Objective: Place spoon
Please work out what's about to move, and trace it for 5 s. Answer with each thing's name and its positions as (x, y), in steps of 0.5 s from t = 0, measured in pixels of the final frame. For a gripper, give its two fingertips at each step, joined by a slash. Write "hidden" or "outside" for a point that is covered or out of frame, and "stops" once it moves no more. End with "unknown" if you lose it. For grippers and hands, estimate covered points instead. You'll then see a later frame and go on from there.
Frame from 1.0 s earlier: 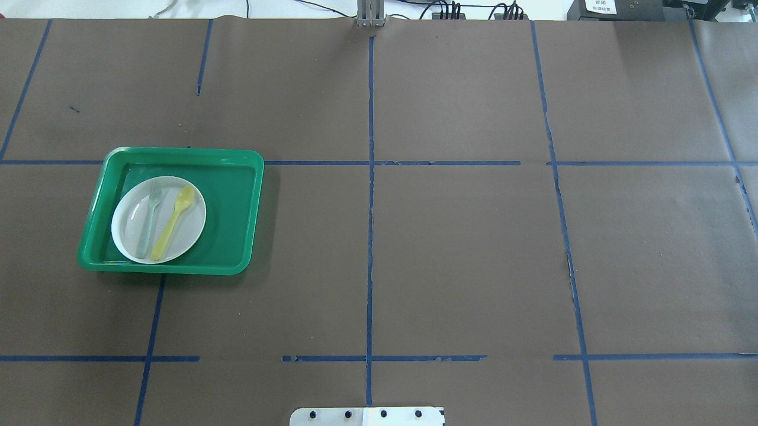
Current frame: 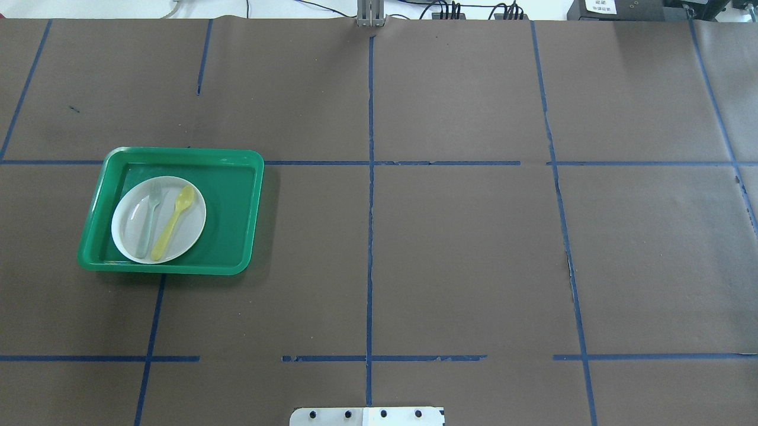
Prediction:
yellow plastic spoon: (173, 221) (173, 221) (173, 221) (173, 221) (173, 221) (173, 221) (173, 221) (173, 221) (168, 220) (181, 221) (201, 222)
robot's left gripper: outside outside (69, 162)/(107, 168) (134, 187)/(168, 194) (155, 206)/(185, 214) (158, 211)/(183, 218) (160, 213)/(181, 219) (162, 216)/(178, 220) (166, 218)/(173, 220) (177, 209)/(183, 210) (212, 210)/(219, 210)

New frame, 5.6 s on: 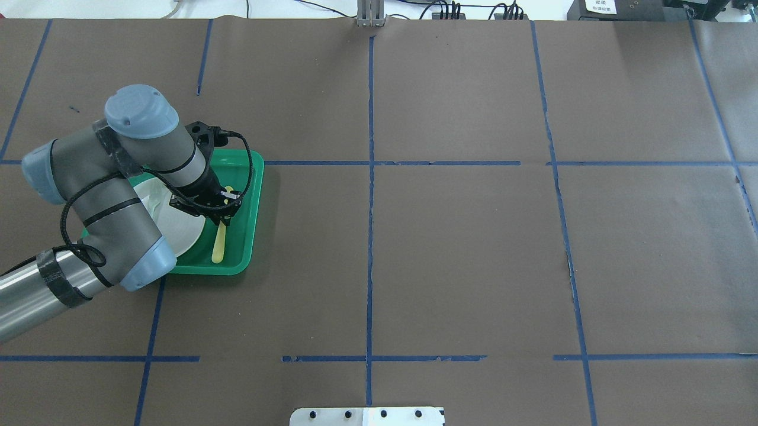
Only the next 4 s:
robot's left gripper: (218, 221)/(225, 221) (216, 215)/(224, 215) (173, 164)/(211, 165) (37, 116)/(79, 122) outside outside outside outside outside

